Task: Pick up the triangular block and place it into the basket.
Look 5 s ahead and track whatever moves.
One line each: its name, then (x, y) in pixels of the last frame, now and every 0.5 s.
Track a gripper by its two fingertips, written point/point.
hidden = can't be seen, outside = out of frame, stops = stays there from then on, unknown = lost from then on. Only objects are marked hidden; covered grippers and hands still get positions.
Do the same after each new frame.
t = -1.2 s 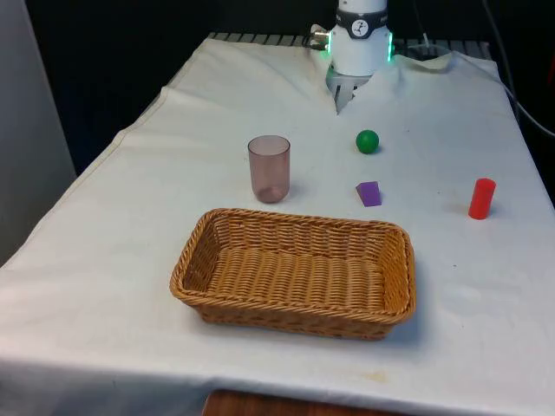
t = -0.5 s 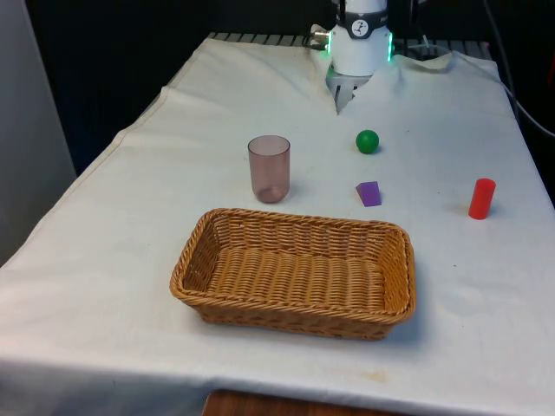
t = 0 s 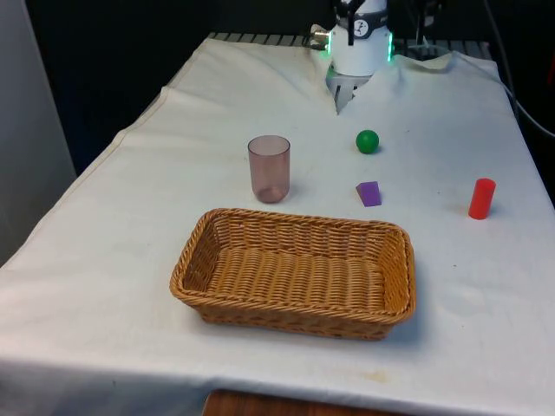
purple triangular block: (369, 193) (369, 193) (369, 193) (369, 193) (369, 193) (369, 193) (371, 193) (377, 193) (376, 189) (372, 179) (365, 182)
black two-finger gripper: (350, 45)/(419, 44) (353, 78)/(420, 79) (356, 111)/(421, 114) (357, 137)/(419, 141) (356, 155)/(415, 157) (354, 171)/(411, 172) (356, 184)/(403, 184) (366, 194)/(388, 195) (365, 190)/(387, 190) (360, 181)/(385, 181) (352, 183)/(378, 185)

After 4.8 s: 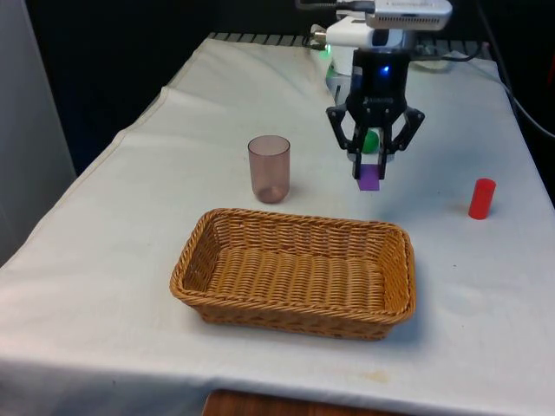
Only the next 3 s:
purple triangular block: (369, 177) (359, 190) (343, 219) (318, 258) (303, 274) (296, 279) (295, 280)
black two-finger gripper: (356, 179)/(382, 179) (345, 191)/(372, 192) (329, 220)/(358, 222) (304, 259)/(332, 262) (289, 266)/(340, 270) (279, 252)/(350, 256) (278, 220)/(353, 224)

